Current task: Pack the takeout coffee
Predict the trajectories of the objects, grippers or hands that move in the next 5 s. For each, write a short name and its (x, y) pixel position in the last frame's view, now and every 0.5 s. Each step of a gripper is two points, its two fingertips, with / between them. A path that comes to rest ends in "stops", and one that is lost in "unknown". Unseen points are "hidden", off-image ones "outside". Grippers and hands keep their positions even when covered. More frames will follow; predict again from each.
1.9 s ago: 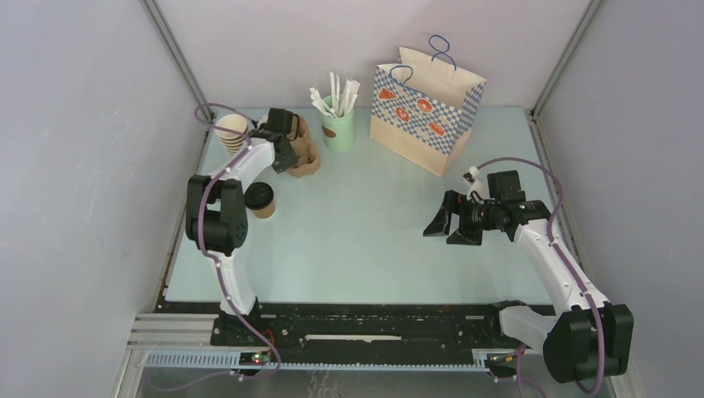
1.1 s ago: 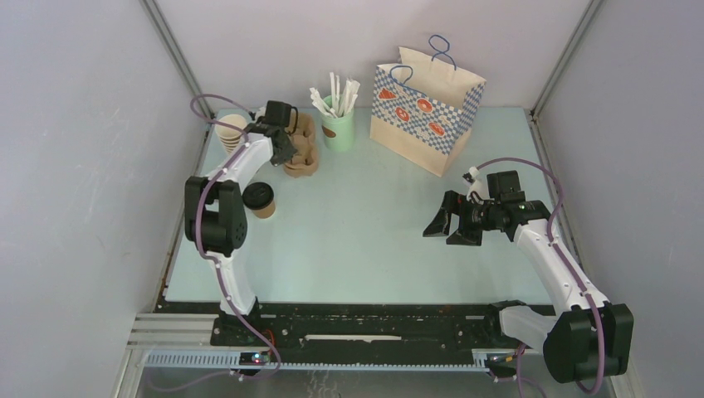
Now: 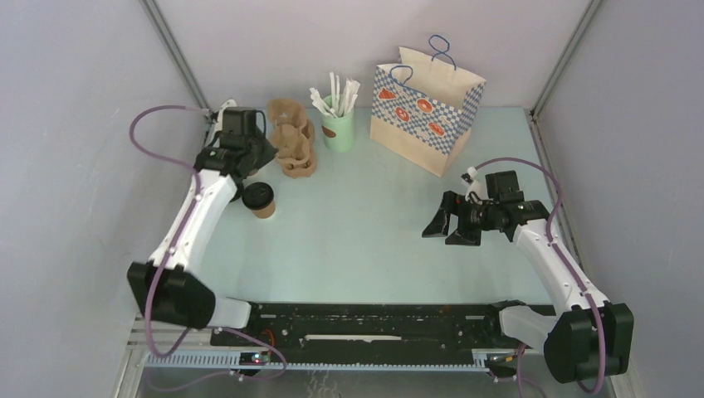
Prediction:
brown pulp cup carrier: (288, 130) (320, 158) (351, 185) (348, 186) (351, 207) (358, 232) (353, 233) (352, 234) (351, 234) (348, 232) (341, 232)
robot's left gripper: (272, 152)/(272, 152) (302, 183)/(302, 183) (324, 204)/(324, 204) (322, 211)/(324, 210) (314, 207)/(337, 222) (344, 216)/(359, 244) (346, 215)/(361, 245) (346, 216)/(360, 243) (349, 220)/(360, 240) (349, 221)/(357, 237) (340, 221)/(350, 236)
robot's right gripper: (424, 234)/(445, 241) (376, 206)/(398, 211) (350, 206)/(375, 211) (360, 208)/(360, 208) (372, 222)/(372, 222) (382, 244)/(382, 244) (378, 243)/(378, 243) (377, 243)/(377, 243) (375, 245)/(375, 245) (372, 245)/(384, 238) (465, 156)/(495, 161)

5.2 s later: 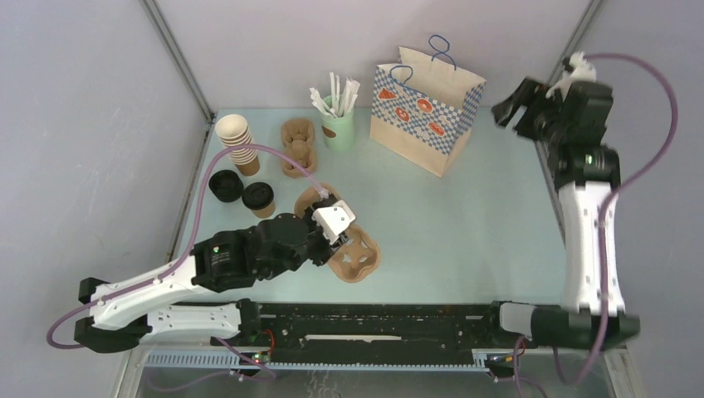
brown pulp cup carrier: (338, 232) (335, 231) (338, 228) (341, 226) (343, 227) (337, 225) (324, 226) (320, 224) (326, 209) (336, 192) (374, 199)
checkered paper bag with blue handles: (426, 113) (426, 113) (426, 113) (426, 112) (426, 125) (416, 158) (396, 186) (395, 185) (389, 183) (387, 180) (382, 205)
robot's left gripper: (336, 222)/(347, 236) (332, 222)/(343, 234) (336, 218)/(346, 229) (337, 216)/(348, 227) (340, 218)/(350, 229) (337, 213)/(348, 224) (318, 217)/(329, 227) (312, 220)/(323, 230) (318, 205)/(329, 217) (329, 181)/(341, 194) (373, 181)/(384, 193)
robot's right gripper: (494, 109)/(522, 119) (482, 62)/(500, 71) (470, 63)/(481, 68) (463, 80)/(470, 81) (467, 84)/(468, 84) (439, 172)/(449, 174) (429, 189)/(455, 191) (405, 140)/(427, 140) (414, 136)/(415, 136) (401, 134)/(401, 134) (387, 161)/(387, 161)

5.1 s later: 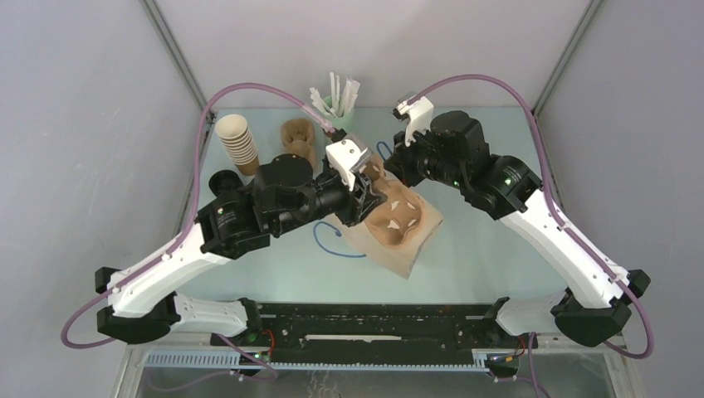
brown pulp cup carrier: (380, 200) (374, 213) (378, 218) (375, 216) (372, 217) (373, 224) (376, 224) (381, 222) (386, 216) (391, 211) (393, 212)
checkered paper bag with blue handles: (382, 209) (385, 214) (383, 217) (378, 222) (373, 219) (371, 216) (374, 214) (378, 210) (387, 205) (396, 201) (402, 204)
robot's left gripper: (376, 184)/(386, 196) (371, 211)/(380, 222) (379, 210)/(388, 219) (369, 207)/(380, 216) (368, 209)/(379, 217) (368, 219)/(379, 227) (375, 218)/(385, 226) (379, 217)/(389, 226) (386, 211)/(395, 221) (394, 207)/(401, 217) (396, 203)/(404, 212)
robot's right gripper: (387, 163)/(387, 163) (385, 164)/(385, 164) (382, 169)/(382, 169) (380, 170)/(380, 170) (382, 170)/(382, 170) (387, 163)/(387, 163) (396, 159)/(396, 159) (398, 158)/(398, 158) (403, 157)/(403, 157) (406, 157)/(406, 157) (404, 150)/(404, 150)

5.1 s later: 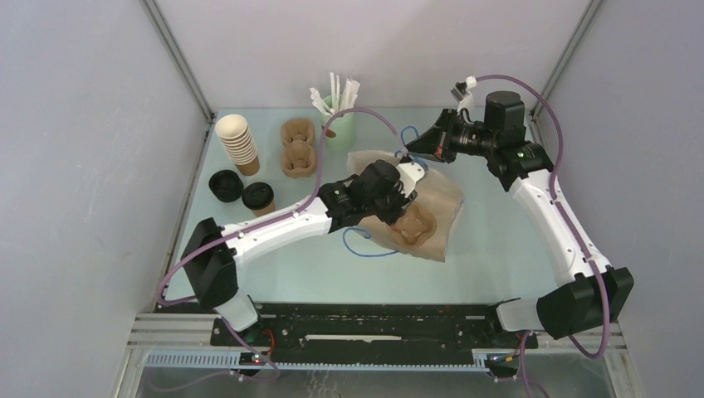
brown pulp cup carrier: (394, 212) (397, 211) (397, 207) (400, 204) (409, 204) (409, 204) (408, 207) (406, 211) (413, 215) (422, 213) (421, 214)
checkered paper bag with blue handles: (403, 204) (404, 201) (401, 201) (404, 200) (412, 200) (413, 199) (412, 198) (411, 198) (411, 207) (418, 203) (419, 202)
robot's left gripper: (395, 202)/(404, 211) (395, 204)/(405, 210) (388, 203)/(399, 209) (389, 196)/(403, 203) (378, 194)/(406, 209) (337, 207)/(369, 210) (339, 224)/(362, 220) (357, 207)/(357, 207) (354, 195)/(354, 195) (343, 206)/(343, 206) (326, 209)/(353, 204)
robot's right gripper: (404, 150)/(404, 150) (407, 151)/(407, 151) (407, 150)/(407, 150) (406, 151)/(406, 151) (411, 152)/(411, 152) (411, 151)/(411, 151) (409, 151)/(409, 151) (415, 153)/(415, 153) (418, 162)/(418, 162) (420, 173)/(420, 173) (424, 170)/(424, 170)

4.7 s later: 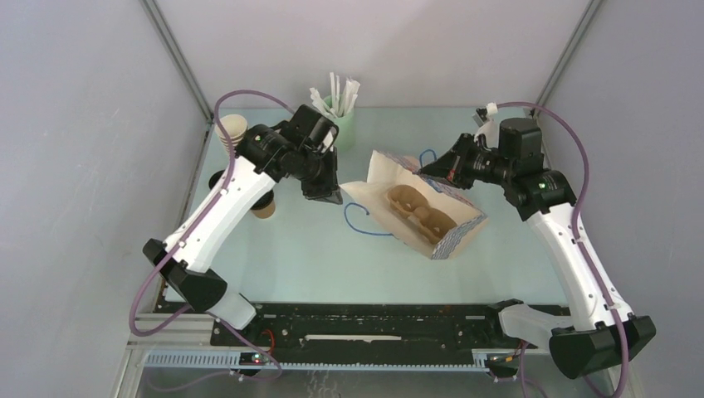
brown pulp cup carrier: (420, 214) (421, 214) (421, 214) (421, 213) hidden hidden (410, 215) (399, 214) (392, 219) (393, 218) (391, 210)
checkered paper bag with blue handles: (417, 204) (421, 200) (421, 201) (421, 201) (381, 213) (401, 213) (414, 206) (405, 201) (401, 202) (398, 203) (400, 196)
robot's left gripper: (341, 201)/(341, 201) (343, 230)/(368, 223) (364, 210)/(380, 204) (369, 209)/(369, 209) (362, 171)/(362, 171) (352, 188)/(352, 188) (369, 213)/(369, 213) (351, 157)/(351, 157) (339, 167)/(339, 167) (334, 170)/(334, 170) (344, 156)/(344, 156)
robot's right gripper: (422, 171)/(422, 171) (428, 167)/(428, 167) (429, 169)/(429, 169) (431, 168)/(431, 168) (444, 177)/(444, 177) (441, 175)/(441, 175) (426, 153)/(426, 153) (434, 133)/(434, 133) (432, 163)/(432, 163) stops

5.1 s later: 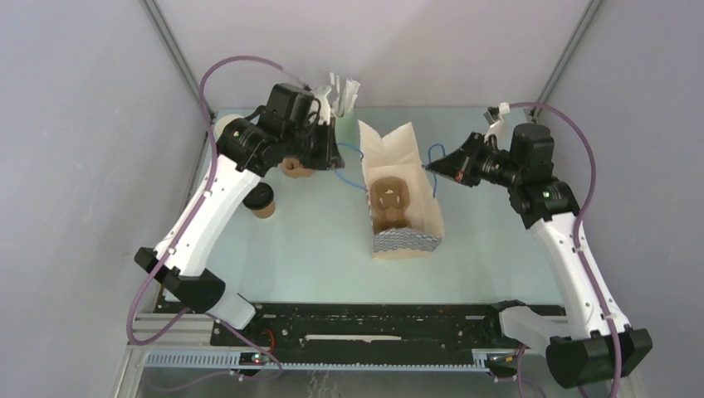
brown pulp cup carrier: (391, 208) (382, 215) (400, 225) (397, 224) (397, 224) (397, 224) (397, 224) (397, 224) (392, 224) (385, 225) (386, 229)
checkered paper bag with blue handles: (400, 194) (397, 197) (412, 205) (407, 208) (407, 208) (407, 208) (407, 208) (407, 208) (395, 207) (380, 207) (373, 215)
brown coffee cup with black lid: (260, 200) (260, 200) (260, 200) (260, 200) (260, 200) (260, 200) (260, 200) (261, 199) (271, 185) (288, 170) (326, 176)
robot's left gripper: (343, 163)/(343, 163) (342, 153)/(344, 154) (264, 155)/(296, 147) (245, 187)/(275, 180) (242, 198)/(271, 189) (245, 196)/(270, 187) (246, 195)/(269, 187) (248, 195)/(269, 188) (243, 194)/(266, 186) (258, 163)/(282, 159) (306, 167)/(327, 178)
robot's right gripper: (430, 166)/(430, 166) (435, 160)/(435, 160) (440, 167)/(440, 167) (426, 178)/(426, 178) (426, 180)/(427, 180) (427, 180)/(427, 180) (427, 180)/(427, 180) (427, 180)/(427, 180) (426, 177)/(426, 177) (409, 164)/(410, 164) (394, 158)/(394, 158)

